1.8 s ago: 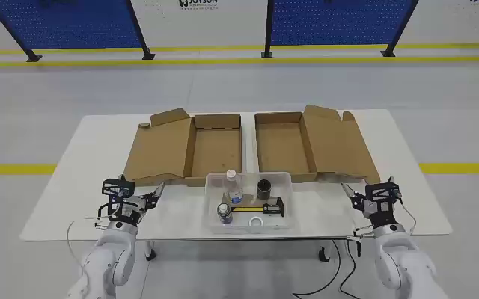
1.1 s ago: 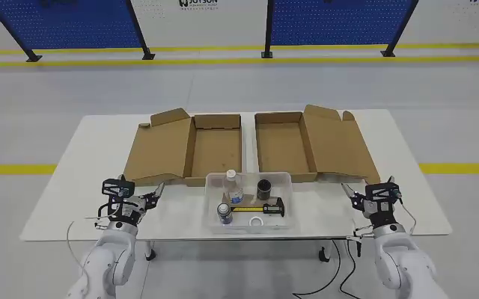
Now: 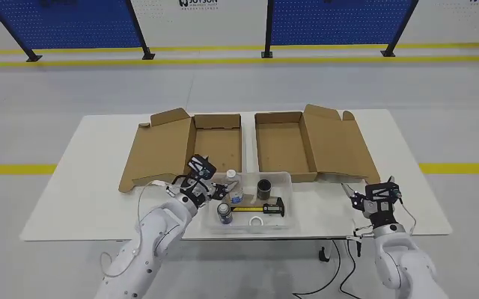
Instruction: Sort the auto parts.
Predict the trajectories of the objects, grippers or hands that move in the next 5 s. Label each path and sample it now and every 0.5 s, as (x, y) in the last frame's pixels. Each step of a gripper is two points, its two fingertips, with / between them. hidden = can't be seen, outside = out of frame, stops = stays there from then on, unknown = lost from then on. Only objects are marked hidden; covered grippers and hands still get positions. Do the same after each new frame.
clear plastic bottle with white cap: (234, 188) (234, 188) (237, 188) (237, 188) (245, 184) (249, 182) (244, 185) (239, 187) (240, 186) (246, 184) (248, 180)
robot's left gripper: (204, 157)/(238, 184) (214, 164)/(246, 189) (227, 173)/(248, 190) (228, 176)/(249, 193) (232, 178)/(246, 189) (238, 180)/(243, 184) (225, 172)/(254, 198) (231, 170)/(260, 196) (233, 171)/(259, 192) (240, 174)/(254, 185) (241, 171)/(256, 183)

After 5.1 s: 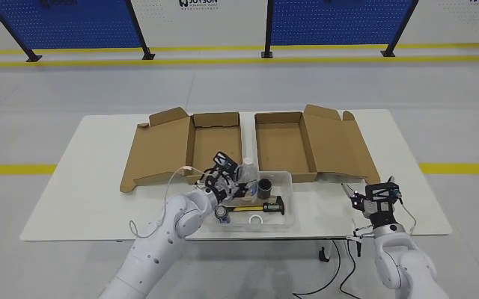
clear plastic bottle with white cap: (248, 179) (239, 176) (230, 174) (223, 168) (220, 155) (217, 143) (211, 141) (208, 146) (204, 150) stops
robot's left gripper: (241, 169)/(256, 181) (232, 173)/(247, 188) (223, 174)/(238, 189) (214, 157)/(231, 170) (210, 139)/(228, 149) (207, 137)/(225, 144) (201, 136)/(218, 142) (195, 139)/(220, 147) (189, 138)/(223, 150) (192, 149)/(226, 170) (207, 184)/(234, 217)

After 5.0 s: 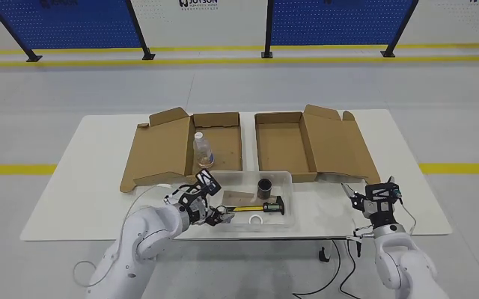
small purple spray can: (222, 215) (222, 215) (222, 215) (222, 215) (222, 215) (222, 215) (222, 214) (223, 213) (225, 212) (226, 211) (229, 205)
robot's left gripper: (207, 184)/(234, 217) (209, 185)/(233, 219) (215, 186)/(237, 222) (223, 195)/(235, 220) (221, 195)/(234, 222) (220, 197)/(233, 221) (220, 200)/(231, 220) (219, 202)/(229, 219) (222, 204)/(230, 220) (224, 202)/(233, 216) (232, 193)/(240, 209)

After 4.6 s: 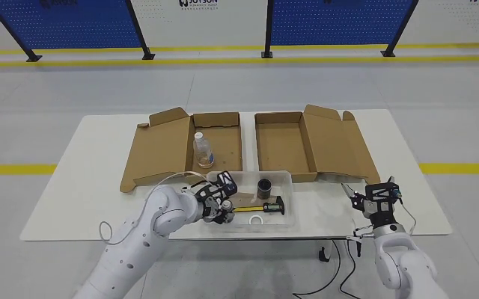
small purple spray can: (227, 211) (230, 203) (233, 195) (236, 188) (234, 165) (233, 149) (232, 149) (231, 153) (231, 155) (228, 162) (219, 168)
robot's left gripper: (225, 200)/(233, 215) (233, 192)/(241, 209) (233, 192)/(241, 209) (233, 176)/(243, 192) (230, 154)/(241, 167) (228, 138)/(240, 149) (230, 141)/(241, 152) (226, 144)/(237, 153) (228, 148)/(238, 157) (226, 148)/(238, 157) (230, 141)/(243, 152)

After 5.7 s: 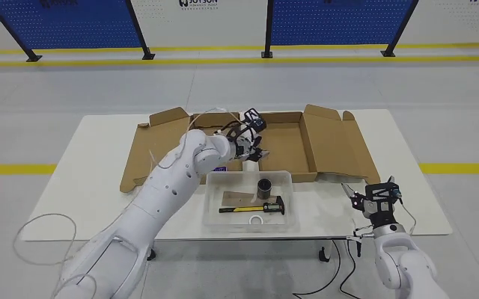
robot's left gripper: (257, 140)/(269, 154) (246, 165)/(262, 184) (243, 181)/(266, 201) (249, 181)/(271, 195) (248, 180)/(270, 188) (246, 178)/(269, 185) (242, 179)/(271, 189) (243, 179)/(272, 190) (242, 181)/(273, 187) (239, 183)/(271, 182) (242, 184)/(269, 182)

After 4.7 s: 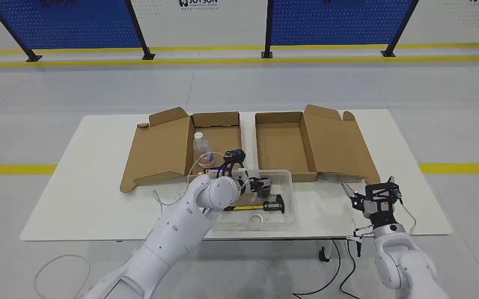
black cylindrical part: (264, 188) (264, 188) (263, 191) (264, 192) (268, 191) (271, 190) (275, 193) (265, 179) (243, 157) (233, 151) (231, 154)
robot's left gripper: (238, 183)/(271, 181) (243, 185)/(268, 183) (247, 189)/(265, 188) (247, 192)/(262, 192) (258, 191)/(259, 191) (264, 189)/(265, 189) (269, 191)/(269, 191) (261, 181)/(261, 181) (234, 153)/(235, 153) (226, 151)/(227, 151) (223, 155)/(224, 154)

